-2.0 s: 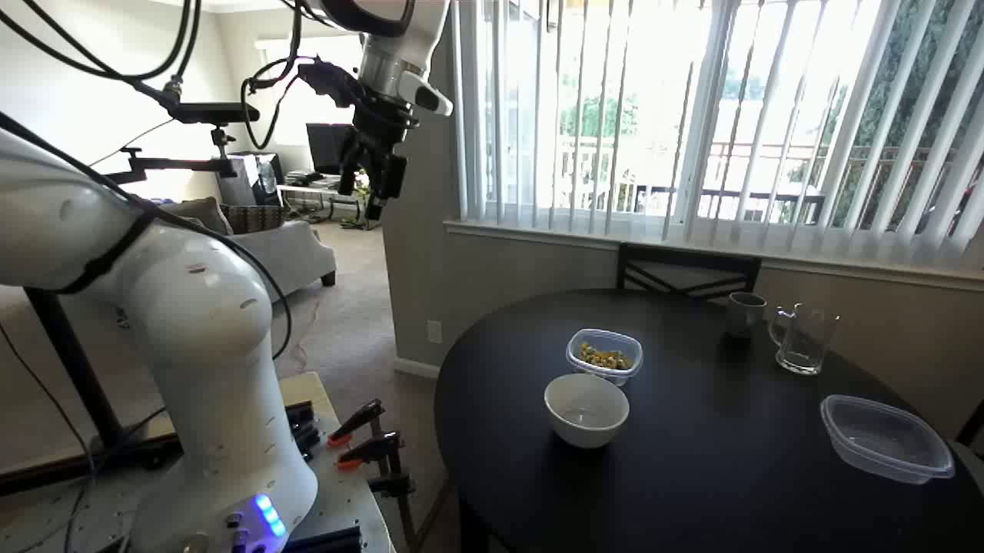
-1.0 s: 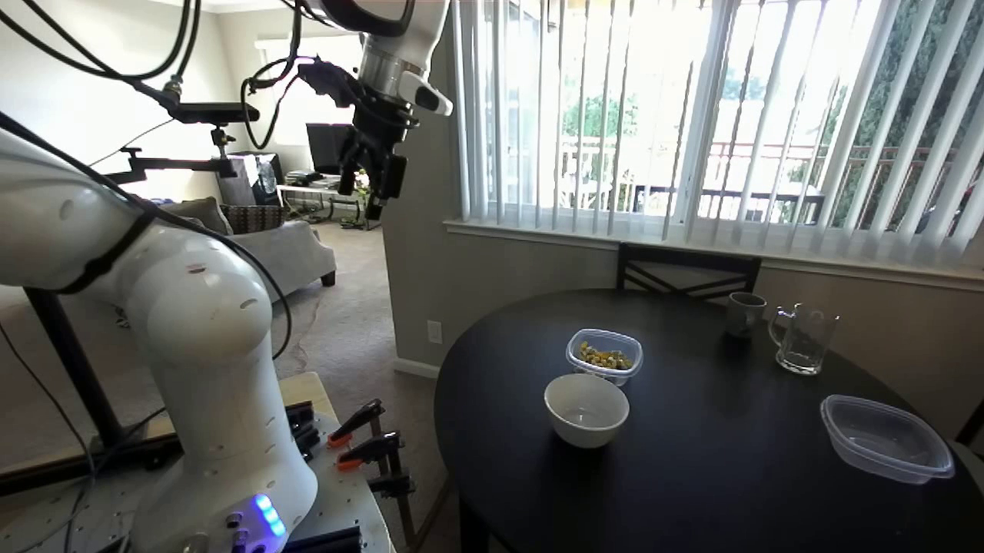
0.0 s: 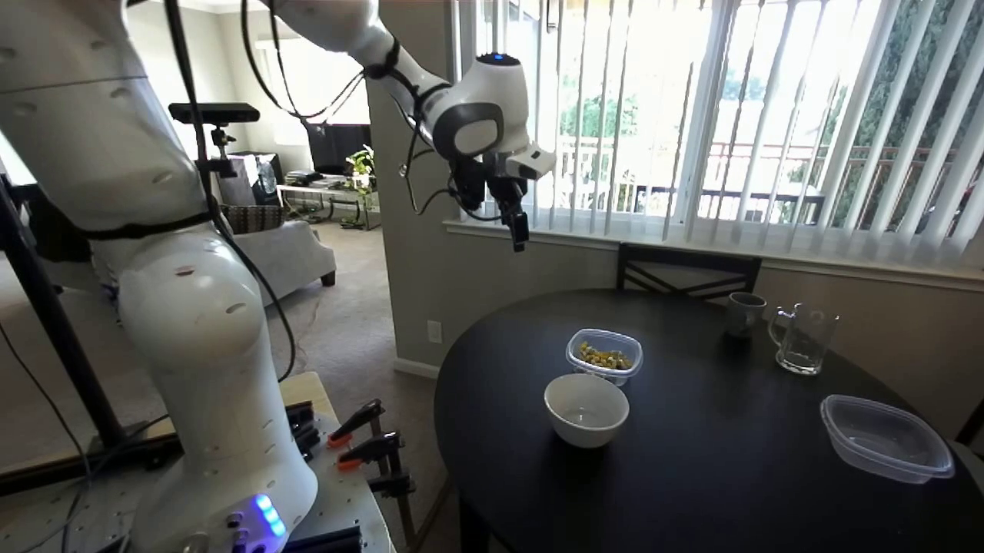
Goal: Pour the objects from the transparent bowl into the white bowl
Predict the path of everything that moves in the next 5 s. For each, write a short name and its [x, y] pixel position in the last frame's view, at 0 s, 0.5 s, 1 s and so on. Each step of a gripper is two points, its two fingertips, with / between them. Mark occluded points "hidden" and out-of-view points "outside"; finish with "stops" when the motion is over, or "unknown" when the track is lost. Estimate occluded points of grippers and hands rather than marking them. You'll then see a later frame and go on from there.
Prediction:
small transparent plastic bowl: [604, 356] [604, 356] [604, 356] [604, 356] [604, 356] [604, 357] [604, 358] [608, 348] [614, 331] [611, 290] [566, 260]
pile of small yellow pieces: [604, 359] [604, 359] [604, 359] [604, 359] [604, 359] [604, 359] [604, 359] [607, 351] [613, 337] [611, 296] [567, 268]
gripper: [517, 249]/[506, 224] [556, 289]/[556, 262] [579, 305]/[588, 278] [580, 336]/[594, 311] [580, 354]/[596, 331] [579, 372]/[597, 352] [581, 378]/[593, 365] [588, 373]/[591, 370] [597, 338]/[598, 336] [598, 291]/[599, 289] [559, 261]/[559, 260]

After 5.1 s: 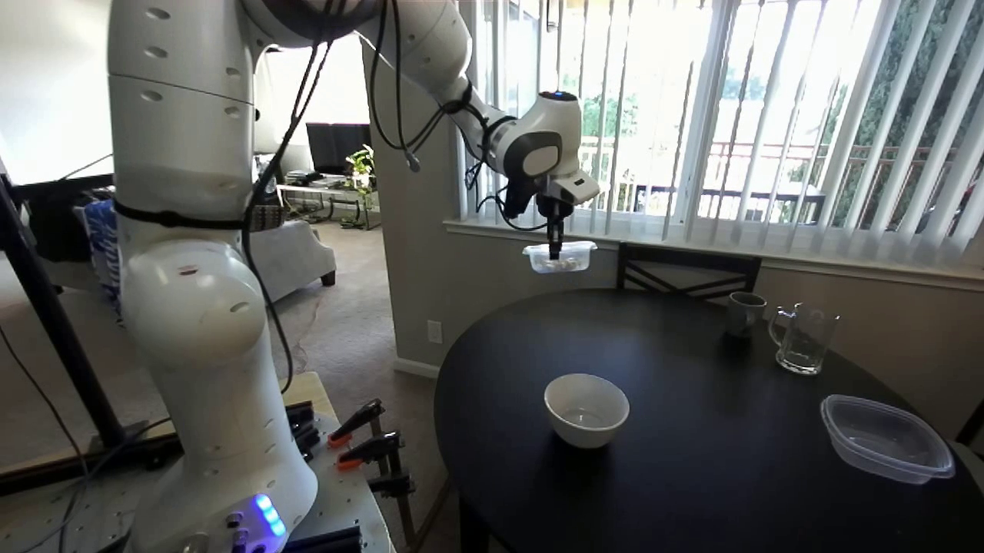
small transparent plastic bowl: [560, 257] [555, 261] [588, 283] [621, 310] [632, 331] [640, 349] [645, 362] [635, 364] [618, 354] [607, 349] [602, 349]
pile of small yellow pieces: [561, 264] [557, 271] [588, 296] [618, 331] [630, 356] [638, 377] [645, 393] [637, 396] [622, 386] [606, 389] [589, 405]
gripper: [553, 259]/[553, 257] [549, 258]/[549, 256] [595, 275]/[594, 273] [628, 297]/[627, 297] [636, 316]/[634, 317] [643, 332]/[642, 332] [652, 341]/[651, 341] [631, 346]/[630, 347] [604, 334]/[603, 335] [604, 320]/[604, 321] [595, 321]/[595, 323]

